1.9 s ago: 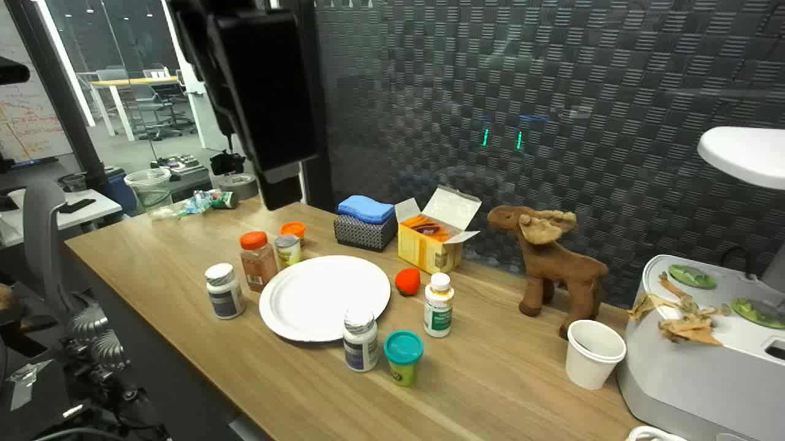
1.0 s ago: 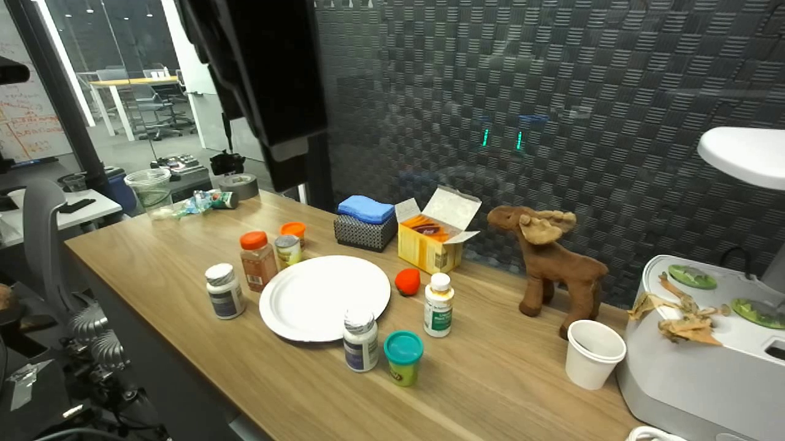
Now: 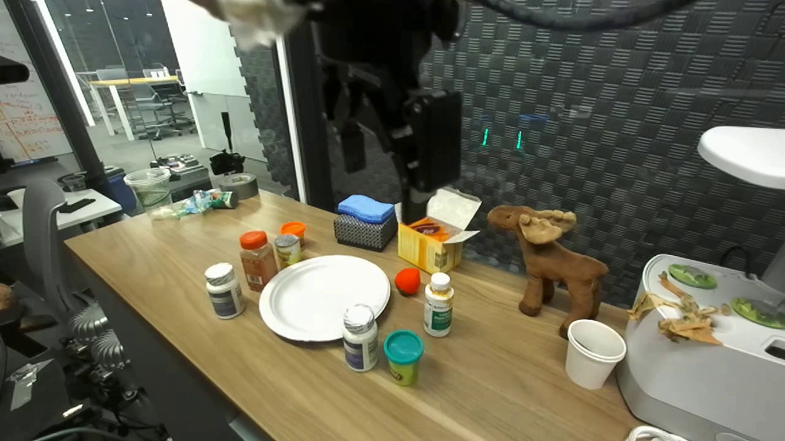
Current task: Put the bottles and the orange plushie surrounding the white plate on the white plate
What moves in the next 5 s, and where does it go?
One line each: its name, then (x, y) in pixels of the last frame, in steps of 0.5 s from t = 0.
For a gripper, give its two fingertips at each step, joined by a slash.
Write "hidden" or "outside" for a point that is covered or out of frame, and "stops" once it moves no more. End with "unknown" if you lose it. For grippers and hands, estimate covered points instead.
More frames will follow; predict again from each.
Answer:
white bottle with green label: (438, 306) (438, 306) (438, 306) (438, 306) (438, 306) (438, 306) (438, 306) (442, 293) (424, 248) (371, 234) (359, 253)
gripper: (412, 221)/(356, 176) (482, 232)/(432, 198) (484, 263)/(440, 229) (478, 287)/(437, 253) (470, 295)/(430, 260) (466, 304)/(426, 268) (456, 305)/(426, 280) (452, 296)/(439, 285) (439, 236)/(426, 228) (378, 217)/(365, 211) (366, 243)/(354, 237)

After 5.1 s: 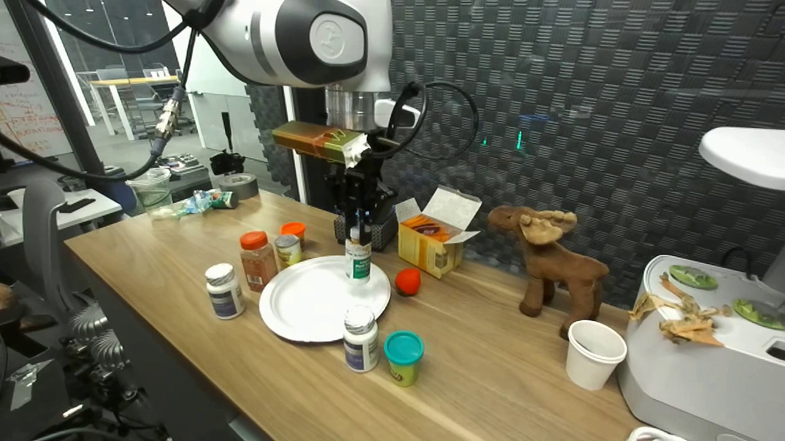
white bottle with green label: (358, 256) (351, 261) (343, 266) stops
gripper: (365, 244)/(353, 238) (353, 245)/(342, 240) (351, 253)/(339, 247) (368, 242)/(335, 228) (390, 214)/(351, 195) (390, 206)/(349, 187) (403, 245)/(369, 220) (394, 310)/(368, 274) (377, 344)/(356, 303) (367, 338)/(356, 312) (365, 326)/(357, 306)

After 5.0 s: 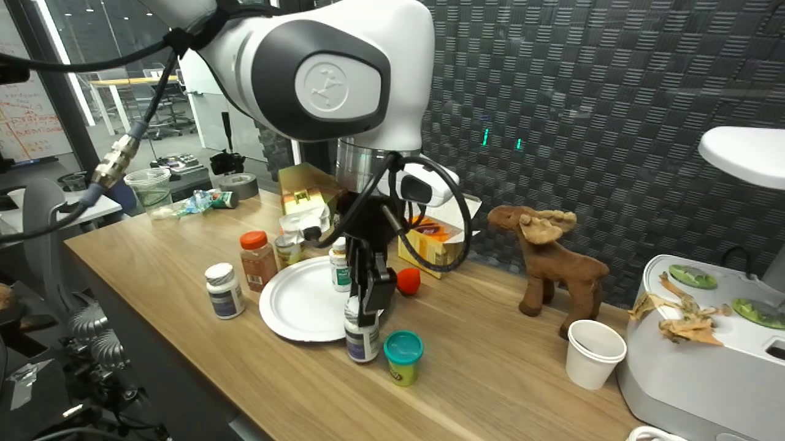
white bottle with purple label: (362, 330) (366, 287) (367, 278) stops
Play-Doh tub with teal lid: (404, 358) (404, 358) (404, 358) (404, 358) (404, 358) (404, 358) (404, 358) (404, 358) (403, 358) (403, 355) (403, 340)
white paper plate: (325, 298) (325, 298) (327, 300) (338, 311) stops
gripper: (365, 326)/(357, 306) (369, 272)/(359, 256) (372, 272)/(362, 258) (373, 270)/(362, 257) (373, 269)/(359, 254) (400, 264)/(377, 241) (430, 305)/(410, 269) (426, 367)/(411, 317) (416, 376)/(403, 321) (412, 367)/(405, 335) (416, 348)/(408, 317)

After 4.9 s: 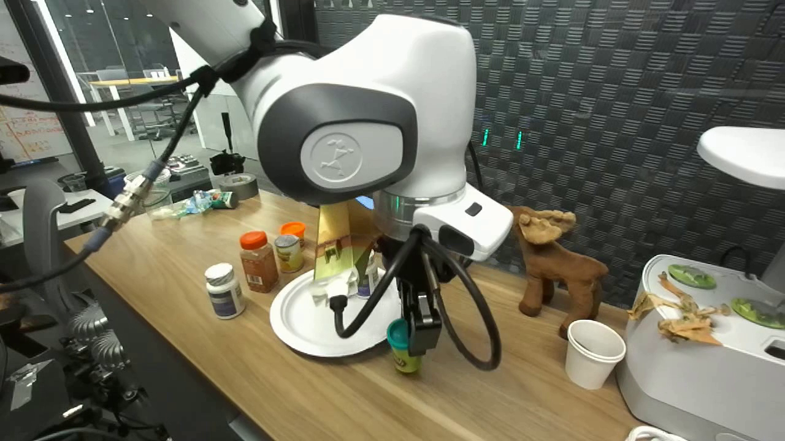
Play-Doh tub with teal lid: (406, 345) (387, 305) (376, 282) (378, 286) (379, 290) stops
gripper: (415, 356)/(408, 325) (397, 297)/(386, 274) (387, 284)/(376, 265) (389, 292)/(379, 272) (393, 300)/(374, 266) (427, 278)/(405, 245) (440, 268)/(415, 237) (440, 281)/(413, 252) (438, 289)/(411, 261) (437, 286)/(419, 268) (439, 281)/(424, 267)

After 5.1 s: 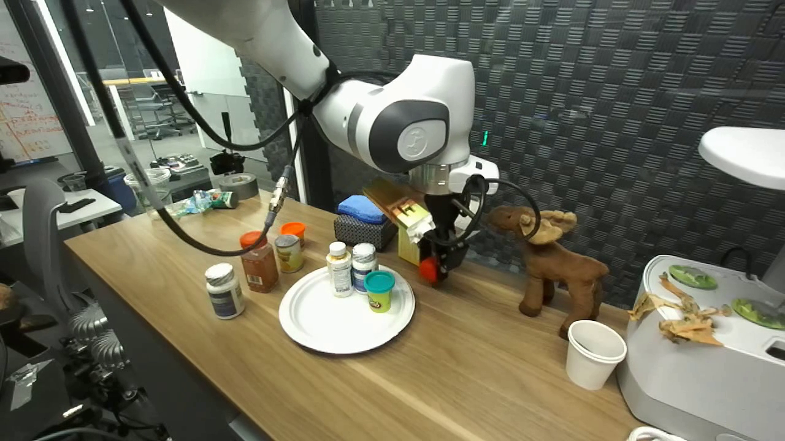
round orange plushie: (432, 269) (435, 276) (404, 299) (369, 304) (348, 307) (354, 319) (363, 322) (372, 318) stops
gripper: (441, 280)/(426, 265) (447, 285)/(432, 268) (413, 312)/(400, 291) (376, 313)/(363, 292) (353, 319)/(339, 300) (360, 333)/(345, 313) (374, 331)/(352, 304) (374, 314)/(347, 277) (317, 280)/(294, 247) (257, 248)/(231, 227) (235, 253)/(199, 239)

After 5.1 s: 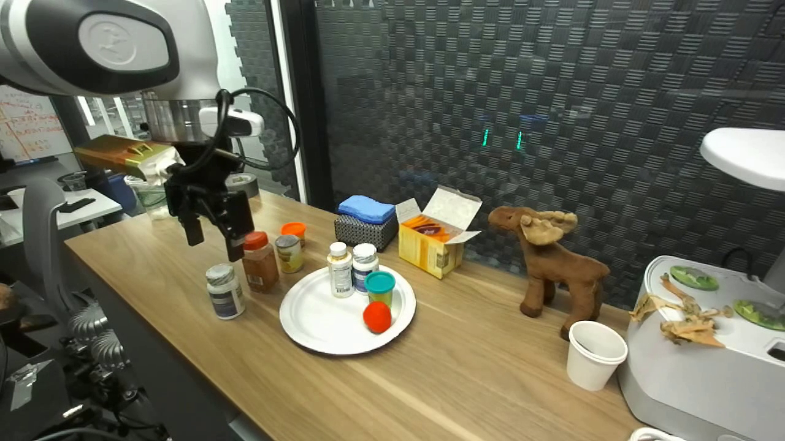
white bottle with purple label: (224, 292) (224, 292) (224, 292) (228, 288) (233, 283) (268, 267) (298, 281) (325, 303) (339, 311) (350, 310) (358, 311)
gripper: (236, 257)/(198, 243) (247, 269)/(206, 255) (245, 280)/(205, 266) (234, 283)/(213, 275) (238, 277)/(219, 269) (266, 252)/(249, 244) (308, 270)/(292, 259) (330, 297)/(315, 284) (344, 307)/(329, 293) (353, 305)/(339, 292) (358, 309)/(339, 292)

